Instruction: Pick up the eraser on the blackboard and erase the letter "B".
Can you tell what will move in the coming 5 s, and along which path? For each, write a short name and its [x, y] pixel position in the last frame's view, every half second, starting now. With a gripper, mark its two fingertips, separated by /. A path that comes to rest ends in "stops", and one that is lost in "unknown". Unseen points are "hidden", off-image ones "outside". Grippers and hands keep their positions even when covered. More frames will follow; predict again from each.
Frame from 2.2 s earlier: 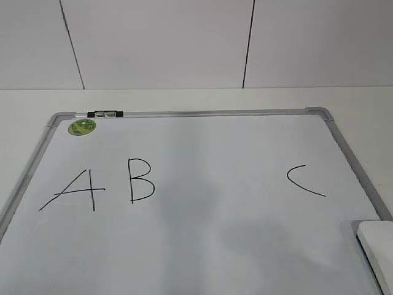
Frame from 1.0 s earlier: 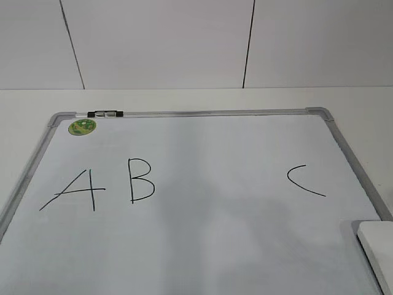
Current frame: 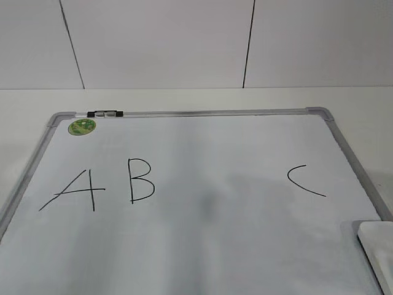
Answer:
robot's left gripper: outside outside outside/[10, 154] [0, 153]/[16, 154] [18, 155]/[34, 155] [32, 168]/[46, 167] [38, 172]/[46, 172] [43, 169]/[44, 169] stops
robot's right gripper: outside outside outside outside outside outside outside outside outside outside [387, 272]/outside

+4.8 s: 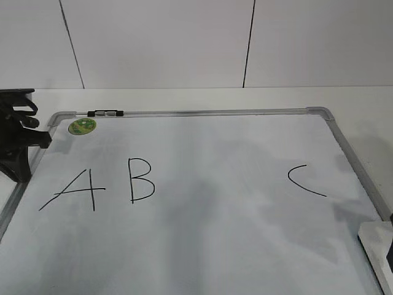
white board eraser: [391, 262] [391, 262] [391, 262] [391, 262] [391, 262] [388, 248] [348, 191] [245, 154] [184, 168] [169, 174] [164, 177]
robot's right gripper: outside [379, 258]/outside [378, 271]/outside [374, 271]/outside [379, 272]/outside [377, 259]/outside [324, 187]/[364, 183] [221, 152]/[254, 144] [162, 169]/[193, 157] [144, 180]/[174, 166] [142, 182]/[172, 168]

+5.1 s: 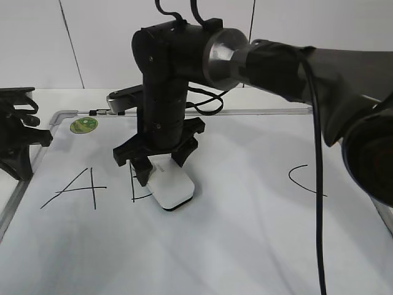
robot's right gripper: [142, 182]/[172, 168] [143, 186]/[175, 170] [142, 182]/[174, 166] [141, 175]/[173, 159] [144, 172]/[176, 155] [147, 176]/[176, 160] [143, 178]/[178, 159] [143, 178]/[177, 160] [140, 187]/[175, 168] [141, 185]/[173, 168] [141, 183]/[171, 168]

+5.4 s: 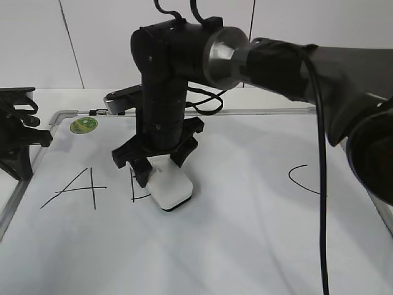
white board eraser: [161, 178] [153, 184] [144, 191] [161, 172] [167, 165] [167, 159] [137, 172] [133, 173] [155, 159] [173, 139] [162, 141]
robot's right gripper: [141, 184]/[170, 169] [120, 198]/[152, 181] [127, 197]/[157, 178] [149, 175]/[179, 164] [164, 163]/[193, 155] [147, 166]/[176, 156] [110, 183]/[141, 169] [116, 179]/[147, 166] [159, 152]/[186, 145] [160, 149]/[188, 141] [143, 138]/[175, 128]

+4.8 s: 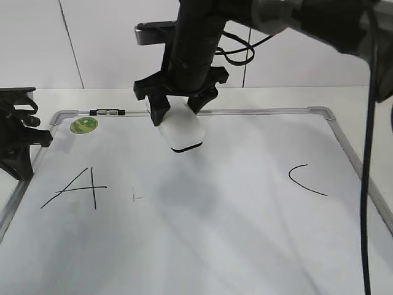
white board eraser: [176, 122] [143, 168] [150, 195] [143, 210] [163, 193] [172, 184] [144, 208] [160, 194] [176, 154] [222, 109] [322, 113]
robot's right gripper: [156, 123]/[186, 115] [121, 168]/[155, 153] [127, 198]/[160, 181] [116, 218]/[150, 200] [130, 212]/[161, 192] [165, 183]/[193, 166] [121, 216]/[154, 196] [144, 197]/[175, 181] [156, 158]/[186, 146] [203, 105]/[233, 99] [297, 110]/[332, 109]

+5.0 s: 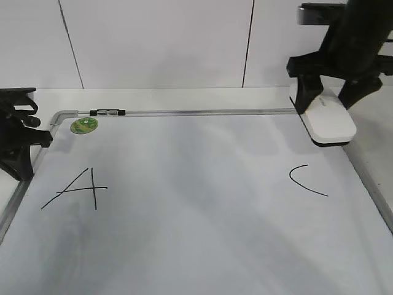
white board eraser: [322, 113] [350, 129] [354, 142] [348, 154] [345, 159] [345, 161] stops
robot's left gripper: [47, 169]/[48, 169] [48, 169]/[49, 169] [48, 169]/[50, 169] [49, 170]/[50, 170] [49, 170]/[50, 170] [49, 170]/[50, 170] [49, 170]/[50, 170] [49, 170]/[50, 170] [49, 170]/[50, 170] [48, 170]/[51, 170] [40, 153]/[61, 152]
robot's right gripper: [297, 110]/[332, 109] [340, 123]/[378, 122] [330, 142]/[364, 142] [328, 155]/[360, 154] [327, 159]/[359, 158] [327, 159]/[359, 158] [327, 161]/[360, 160] [326, 154]/[360, 153] [325, 146]/[359, 146] [338, 98]/[376, 99] [367, 45]/outside

